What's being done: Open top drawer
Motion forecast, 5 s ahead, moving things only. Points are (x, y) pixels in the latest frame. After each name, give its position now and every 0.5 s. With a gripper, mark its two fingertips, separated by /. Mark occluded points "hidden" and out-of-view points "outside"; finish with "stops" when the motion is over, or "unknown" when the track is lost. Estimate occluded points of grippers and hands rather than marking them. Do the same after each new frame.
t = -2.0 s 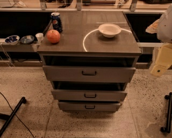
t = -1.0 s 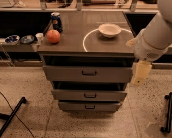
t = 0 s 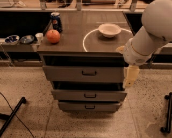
gray drawer with black handle: (89, 69) (89, 69) (89, 69) (89, 69) (89, 69) (89, 69) (89, 69) (89, 69) (89, 69) (89, 71) (89, 73)
robot gripper: (116, 50)/(126, 87) (111, 52)/(119, 86) (108, 55)/(114, 86) (110, 58)/(115, 88) (109, 59)/(114, 88) (106, 60)/(111, 86) (105, 63)/(109, 84) (104, 65)/(107, 82) (103, 66)/(108, 84) (104, 69)/(109, 87) (105, 73)/(112, 91)

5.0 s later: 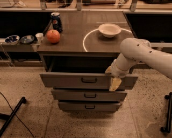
gray drawer with black handle: (89, 73) (89, 75) (89, 77) (89, 79) stops
robot gripper: (105, 73)/(112, 91) (106, 77)/(114, 96) (107, 81)/(116, 101) (107, 83)/(117, 103) (106, 82)/(115, 101) (105, 78)/(113, 98) (105, 74)/(113, 95) (109, 68)/(117, 93) (107, 69)/(115, 90) (106, 70)/(113, 87) (106, 71)/(111, 86)

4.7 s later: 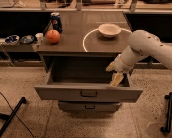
robot gripper: (106, 70)/(112, 86) (105, 71)/(111, 86) (104, 71)/(110, 86) (104, 73)/(108, 84) (106, 72)/(110, 82) (107, 74)/(109, 79) (106, 76)/(108, 78) (104, 79)/(105, 81) (103, 82)/(104, 84) (103, 85)/(105, 87) (101, 90)/(103, 92)

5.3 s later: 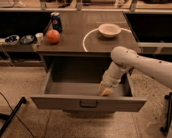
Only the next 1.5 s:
robot gripper: (99, 94)/(101, 96) (96, 94)/(99, 96) (98, 92)/(100, 94) (99, 89)/(102, 91)

